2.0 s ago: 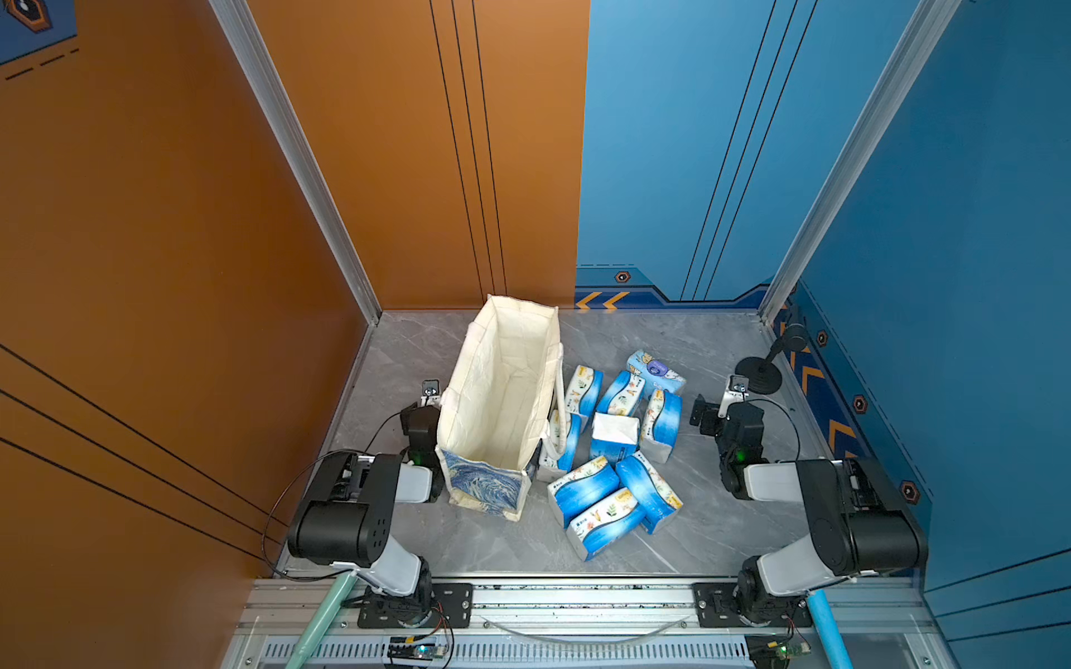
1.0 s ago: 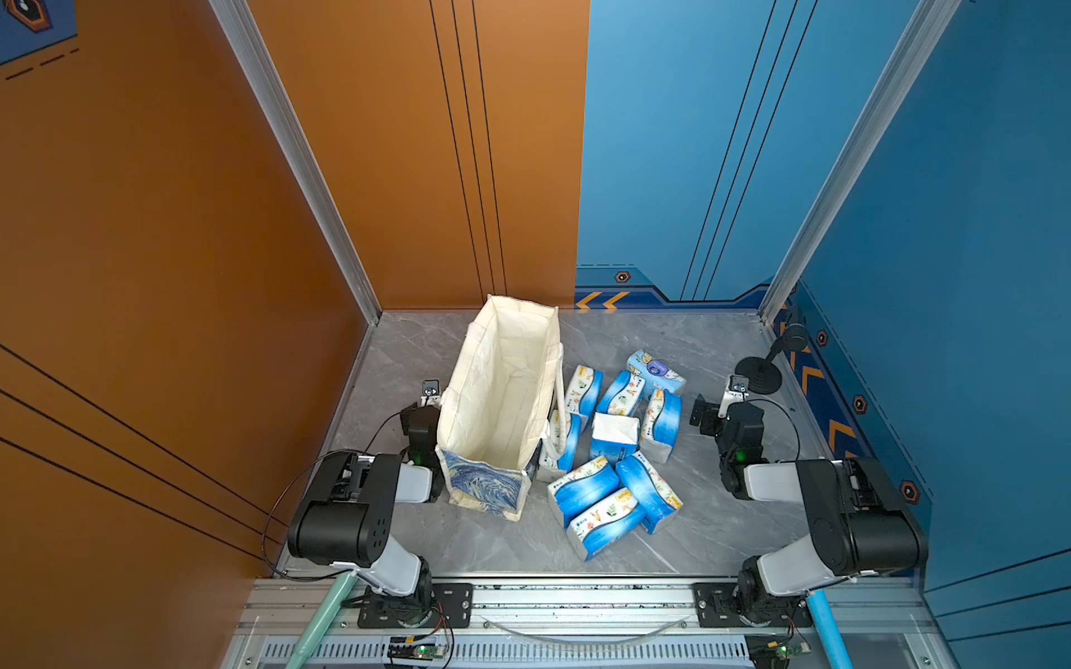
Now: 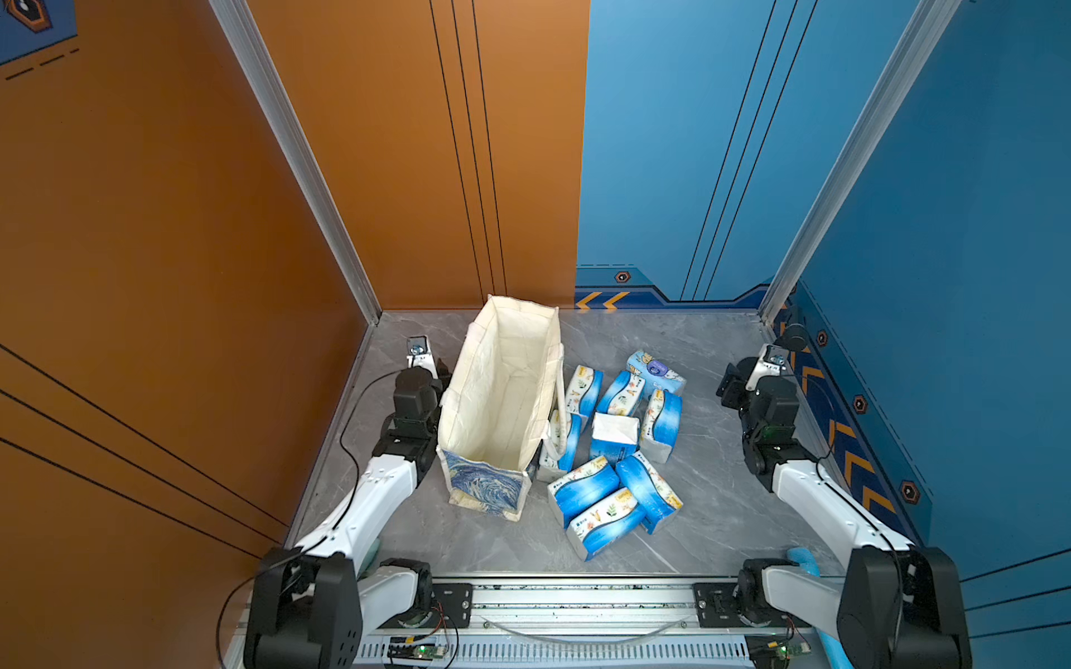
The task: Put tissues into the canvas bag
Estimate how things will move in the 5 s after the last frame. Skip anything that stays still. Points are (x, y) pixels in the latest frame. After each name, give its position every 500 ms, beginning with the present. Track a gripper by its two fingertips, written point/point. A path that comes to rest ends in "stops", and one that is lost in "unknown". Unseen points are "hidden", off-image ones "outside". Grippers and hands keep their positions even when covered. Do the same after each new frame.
blue and white tissue pack: (661, 425) (661, 425) (661, 425) (661, 425) (661, 425) (661, 425) (660, 426) (667, 425) (675, 357) (543, 338) (517, 359)
robot's left gripper: (420, 363)/(438, 361) (412, 335)/(429, 333) (450, 360)/(465, 359) (452, 363)/(463, 362) (464, 364)/(464, 364) stops
robot's right gripper: (730, 366)/(764, 375) (682, 370)/(716, 374) (658, 404)/(693, 403) (655, 406)/(690, 405) (656, 410)/(693, 410) (651, 418)/(692, 422) (643, 416)/(681, 423) (655, 423)/(677, 426) (674, 357)/(697, 359) (527, 337)/(547, 330) (506, 359)/(530, 353)

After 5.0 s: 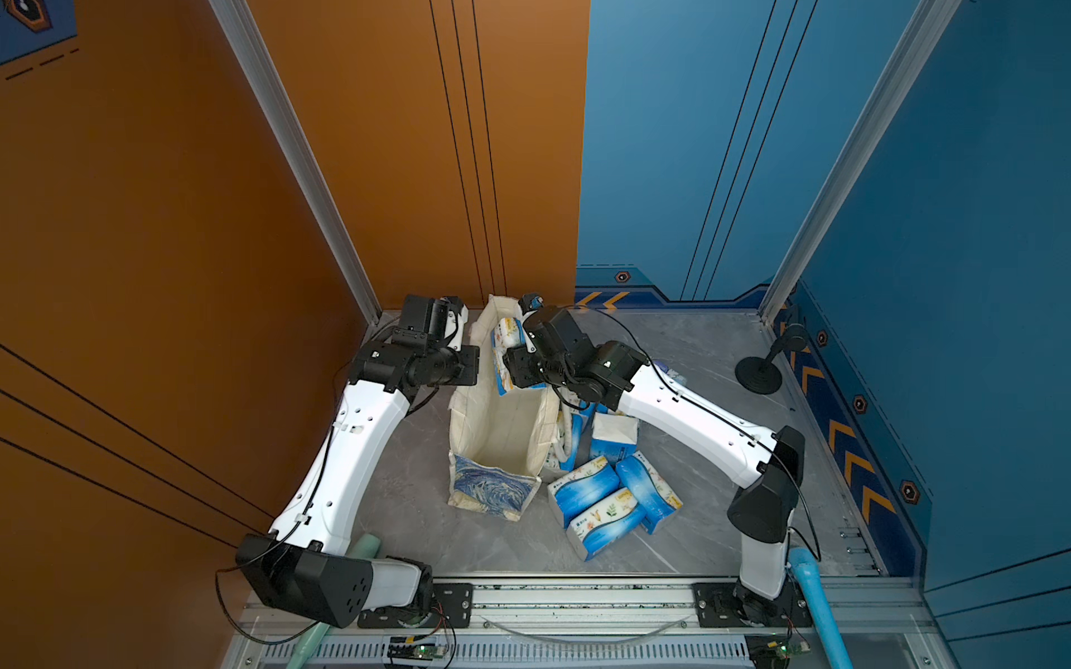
blue and white tissue pack: (517, 356) (517, 393) stops
light blue and purple tissue pack: (656, 375) (656, 373) (656, 373) (652, 380) (651, 380) (651, 380) (650, 380) (647, 381) (645, 381) (646, 381) (650, 349)
robot's right gripper: (505, 358)/(528, 352) (500, 355)/(531, 347) (527, 352)/(558, 342) (649, 352)/(686, 348) (659, 383)/(701, 380) (656, 379)/(694, 377) (650, 381)/(684, 378) (650, 387)/(678, 384) (648, 390)/(678, 385) (649, 392)/(670, 388) (663, 371)/(679, 368)

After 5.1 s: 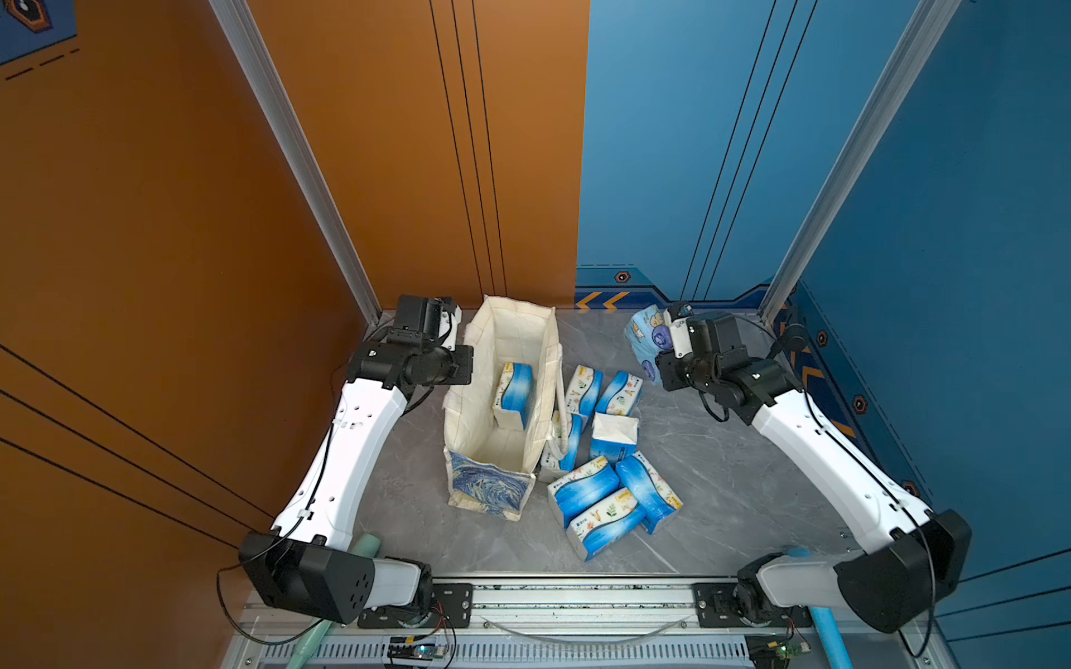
cream canvas bag: (502, 406) (500, 406) (497, 406) (497, 406) (499, 406) (499, 406) (500, 406) (501, 402) (504, 399) (504, 393) (503, 378)
blue and white tissue pack: (514, 395) (514, 395) (514, 395) (514, 395) hidden hidden hidden (515, 390) (515, 386) (519, 381) (527, 370)
light blue and purple tissue pack: (651, 341) (537, 353) (497, 370) (495, 376) (503, 399) (495, 405) (499, 430) (504, 442) (504, 434) (503, 426) (501, 410)
robot's left gripper: (465, 365)/(465, 365) (464, 366)/(464, 366) (458, 367)/(458, 367) (458, 367)/(459, 367) (458, 367)/(458, 367) (459, 366)/(459, 366) (459, 364)/(459, 364) (460, 362)/(460, 362) (464, 356)/(464, 356) (467, 351)/(468, 351) (477, 323)/(477, 323)
robot's right gripper: (657, 361)/(674, 357) (555, 376)/(570, 364) (513, 392)/(528, 382) (512, 399)/(528, 390) (526, 420)/(541, 410) (506, 430)/(522, 418) (500, 433)/(525, 414) (553, 351)/(579, 340) (546, 330)/(569, 323) (557, 337)/(565, 335) (571, 338)/(581, 335)

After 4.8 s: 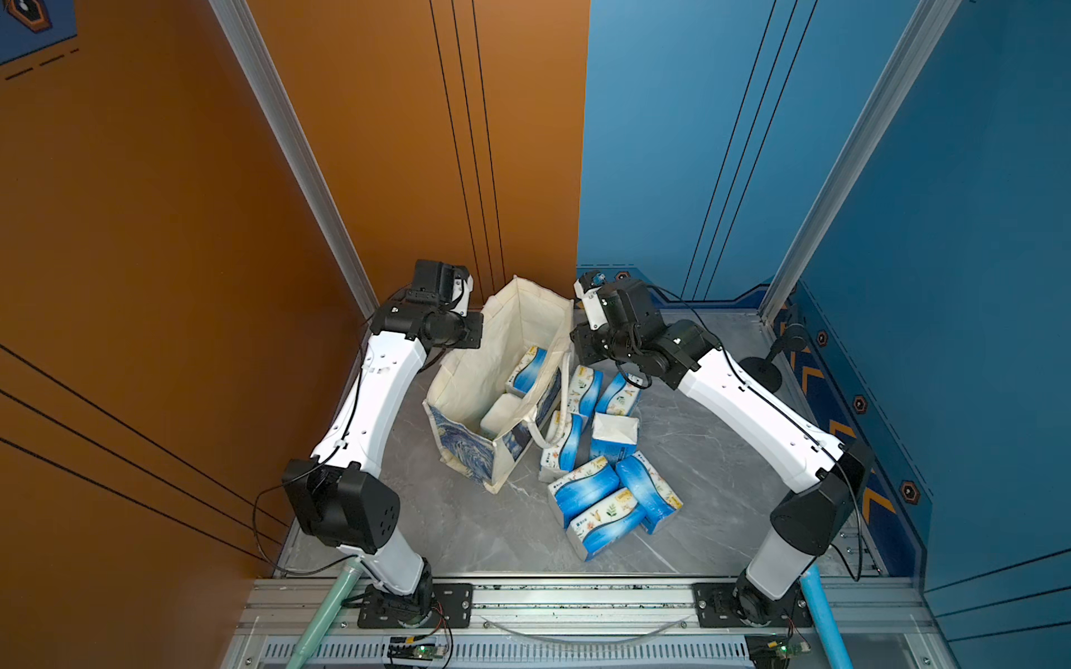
robot's left gripper: (473, 332)/(473, 332) (482, 321)/(483, 321) (466, 309)/(480, 311) (485, 310)/(497, 314) (600, 449)/(608, 457) (606, 503)/(620, 518) (593, 510)/(616, 534) (584, 506)/(609, 532) (587, 513)/(611, 539) (593, 517)/(614, 541) (602, 526)/(609, 536)
robot's right gripper: (572, 336)/(580, 333) (573, 337)/(590, 333) (591, 328)/(607, 326) (666, 358)/(683, 360) (673, 377)/(692, 381) (675, 382)/(694, 386) stops

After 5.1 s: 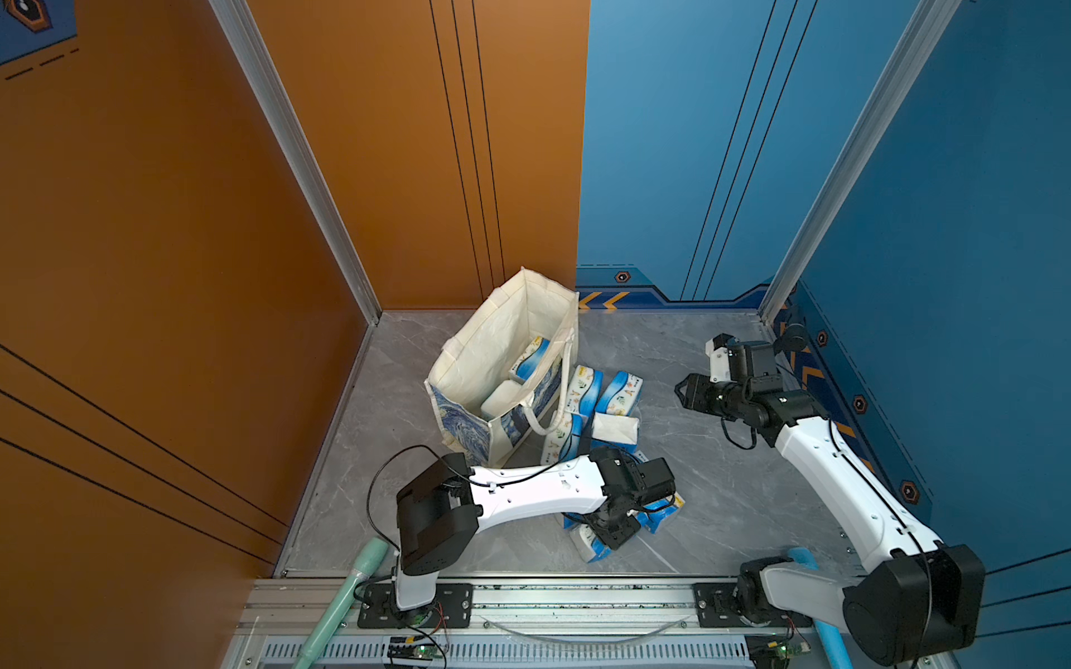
blue and white tissue pack: (607, 527) (613, 498) (569, 402) (514, 343) (500, 354) (499, 373) stops
robot's left gripper: (602, 526)/(610, 537) (605, 513)/(615, 525) (557, 373)/(571, 382) (501, 343)/(515, 347) (487, 354)/(499, 359) (489, 373)/(504, 380) (484, 375)/(505, 385) (485, 377)/(511, 389) (486, 363)/(515, 374) (480, 342)/(502, 347) (476, 389)/(500, 393)
robot's right gripper: (676, 389)/(696, 394) (679, 386)/(699, 391) (666, 386)/(686, 389) (661, 389)/(681, 392) (657, 393)/(676, 395) (655, 392)/(675, 394) (653, 393)/(673, 395) (652, 398)/(672, 400) (650, 407)/(674, 408) (644, 430)/(668, 426) (634, 473)/(663, 462)

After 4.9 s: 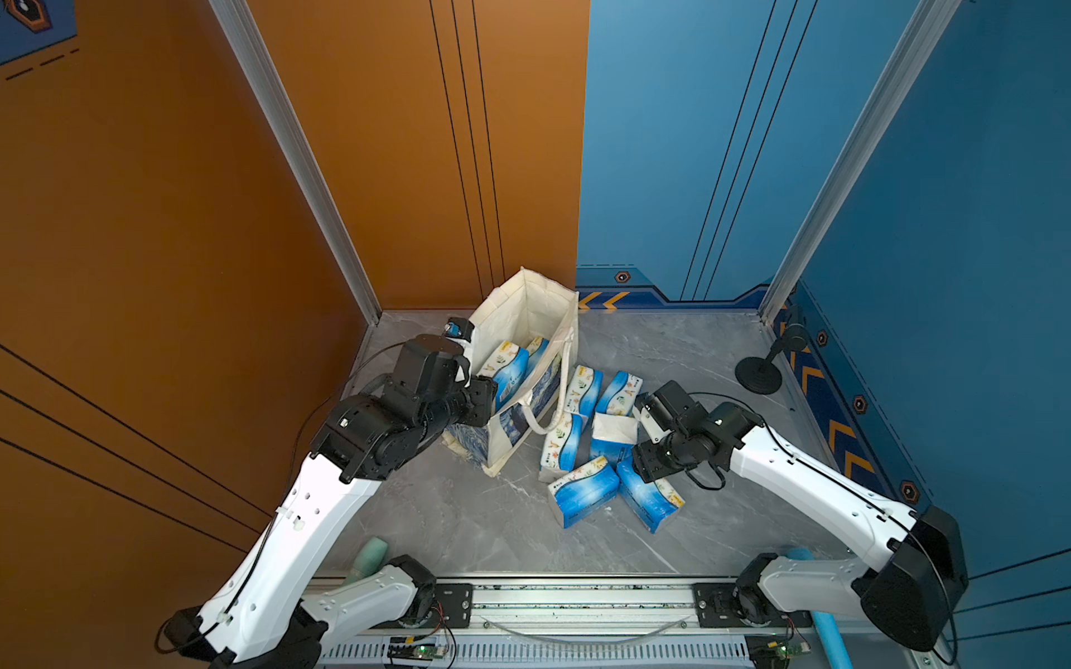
blue and white tissue pack: (649, 490) (649, 490) (649, 490) (651, 492) (658, 466) (593, 335) (522, 299) (529, 317) (530, 327) stops
robot's left gripper: (474, 383)/(497, 387) (494, 390)/(519, 395) (494, 389)/(519, 395) (492, 389)/(519, 394) (498, 384)/(525, 389) (488, 364)/(516, 369) (477, 359)/(504, 362) (472, 355)/(498, 358) (433, 344)/(463, 345) (429, 349)/(462, 347) (456, 349)/(457, 348)
robot's right gripper: (635, 468)/(663, 458) (635, 490)/(665, 477) (636, 499)/(667, 485) (647, 495)/(661, 490) (665, 478)/(680, 473) (590, 329)/(605, 322) (527, 306)/(539, 299) (538, 316)/(550, 309) (538, 333)/(548, 323) stops

